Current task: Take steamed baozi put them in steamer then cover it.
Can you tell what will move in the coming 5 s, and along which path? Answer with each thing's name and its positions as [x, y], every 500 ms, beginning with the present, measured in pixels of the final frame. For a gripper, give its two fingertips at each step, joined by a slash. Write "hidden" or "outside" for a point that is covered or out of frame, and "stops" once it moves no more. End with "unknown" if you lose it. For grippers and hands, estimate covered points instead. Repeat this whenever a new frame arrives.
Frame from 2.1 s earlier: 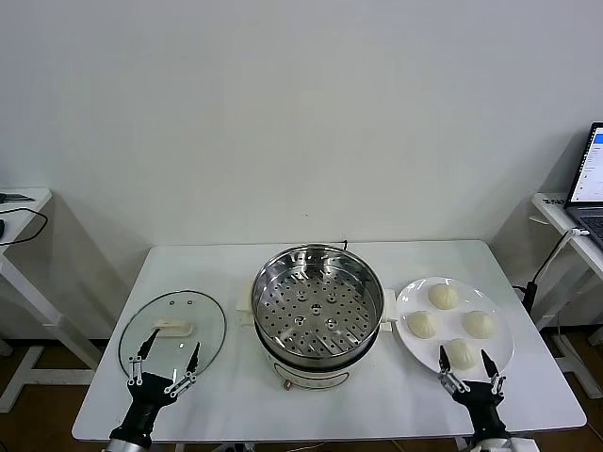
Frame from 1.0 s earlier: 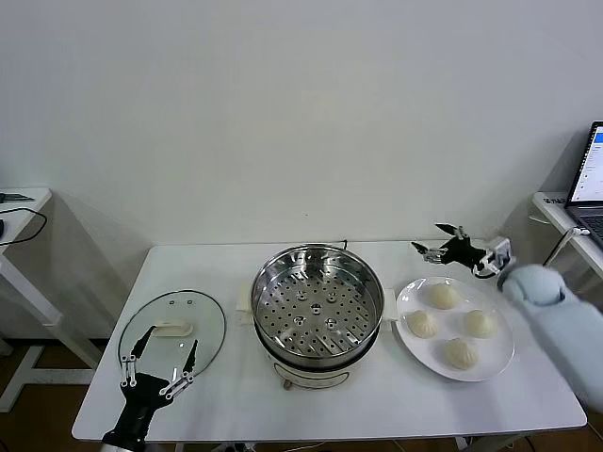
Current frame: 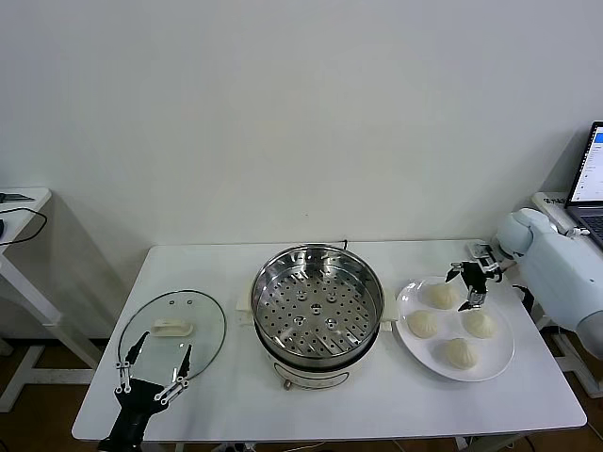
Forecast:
white baozi: [443, 296] [443, 296] [442, 292] [423, 270] [365, 238] [337, 258] [318, 273] [313, 279] stops
robot's right gripper: [449, 280]/[461, 309] [445, 282]/[457, 309] [444, 283]/[454, 306] [405, 241]/[421, 263] [335, 231]/[364, 245] [313, 262]/[344, 268] [302, 274]/[333, 279] [298, 273]/[334, 278] [354, 239]/[384, 262] [428, 266]/[445, 298] [431, 299]/[443, 330]

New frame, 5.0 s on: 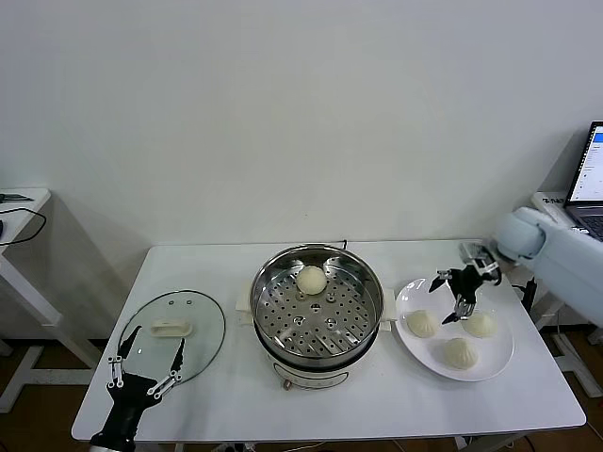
white baozi: [422, 324] [422, 324] [422, 323] [420, 310] [390, 273] [336, 270] [299, 299] [285, 312] stops
robot's right gripper: [431, 299]/[443, 330] [424, 305]/[433, 336] [421, 309]/[429, 335] [419, 290]/[429, 315] [376, 243]/[391, 268] [312, 270]/[330, 296] [286, 291]/[303, 317] [276, 301]/[296, 330] [306, 270]/[328, 302] [417, 261]/[438, 294] [455, 310]/[479, 343]

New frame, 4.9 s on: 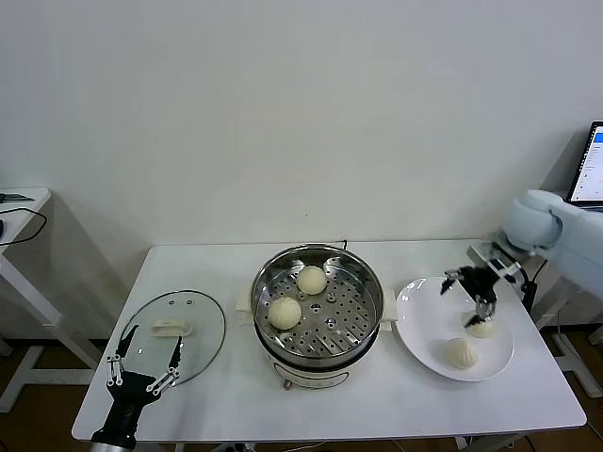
white baozi: [461, 353] [461, 353] [461, 353] [461, 348] [437, 312] [394, 278] [367, 301] [341, 323] [329, 337] stops
robot's right gripper: [452, 304]/[475, 337] [455, 325]/[476, 358] [454, 335]/[475, 368] [455, 339]/[473, 368] [432, 292]/[451, 318] [356, 256]/[385, 273] [325, 303]/[358, 307] [318, 329]/[351, 326] [314, 341]/[350, 335] [312, 317]/[352, 314] [385, 234]/[417, 258]

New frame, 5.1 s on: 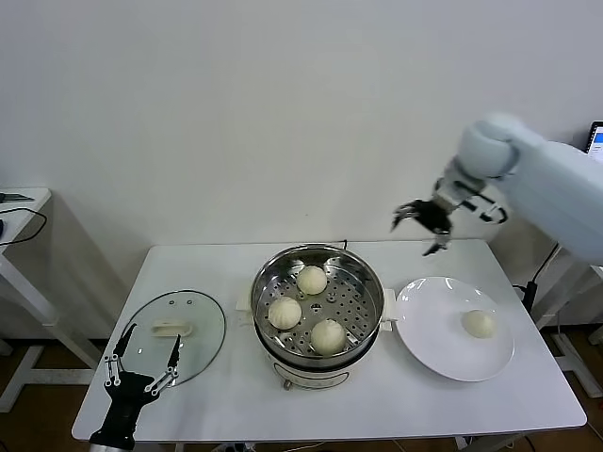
white baozi: [479, 324] [479, 324] [479, 324] [479, 324] [471, 309] [432, 291] [376, 280] [353, 282] [351, 294] stops
robot's right gripper: [408, 232]/[437, 259] [476, 278]/[496, 310] [483, 301]/[497, 333] [480, 309]/[492, 339] [476, 305]/[486, 329] [411, 252]/[425, 277] [355, 261]/[373, 286] [347, 274]/[366, 297] [348, 284]/[367, 306] [344, 284]/[368, 311] [327, 275]/[350, 306]

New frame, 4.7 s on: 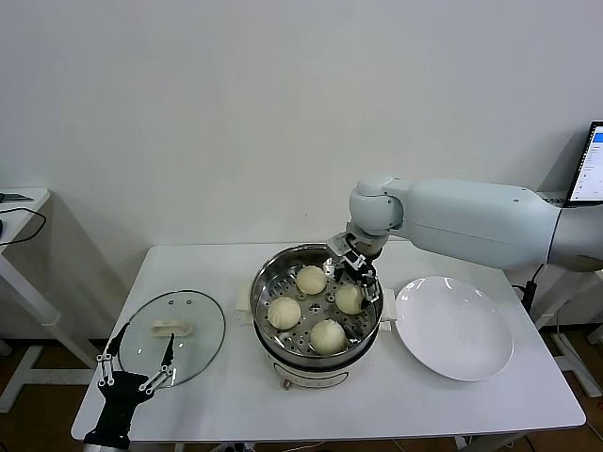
glass lid with cream handle: [172, 338] [172, 338] [172, 338] [172, 338] [172, 338] [172, 338] [172, 338] [172, 338] [172, 338] [166, 336] [166, 326]
robot's left gripper: [125, 324]/[173, 334] [125, 315]/[173, 326] [118, 296]/[163, 310] [133, 300]/[159, 319] [167, 314]/[180, 334] [167, 315]/[180, 335] [162, 309]/[174, 330] [161, 300]/[173, 321] [165, 301]/[172, 314] [169, 309]/[170, 312] [154, 298]/[155, 301]
robot's right gripper: [341, 281]/[365, 310] [307, 257]/[325, 293] [334, 152]/[311, 187] [425, 189]/[389, 199] [449, 232]/[414, 234] [456, 246]/[420, 246] [458, 252]/[423, 252] [459, 255]/[423, 255] [458, 253]/[422, 254] [455, 254]/[419, 255] [449, 257]/[413, 258]

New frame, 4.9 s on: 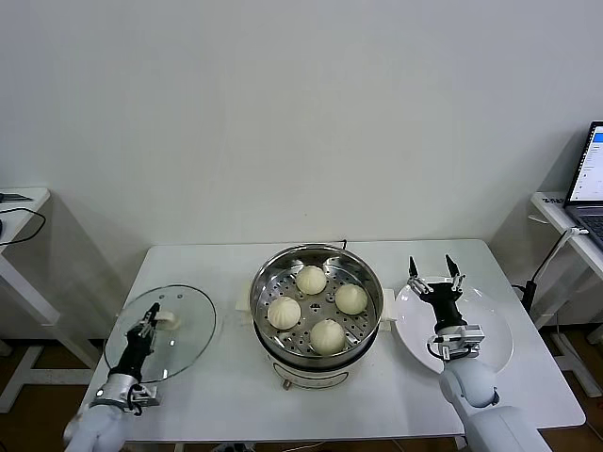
glass lid with cream handle: [160, 333] [190, 299] [220, 265] [257, 256] [305, 287] [313, 292] [318, 295] stops
robot's left gripper: [159, 302]/[160, 306] [132, 268]/[134, 271] [171, 214]/[174, 217] [249, 212]/[252, 216] [295, 239]/[297, 244] [308, 248]/[309, 252] [316, 251]/[317, 255] [321, 254]/[321, 259] [319, 258]/[319, 263] stops
robot's right gripper: [450, 257]/[414, 258] [448, 260]/[412, 261] [455, 261]/[418, 262] [459, 266]/[423, 266] [463, 267]/[426, 267] [464, 268]/[427, 268] [462, 270]/[426, 270] stops

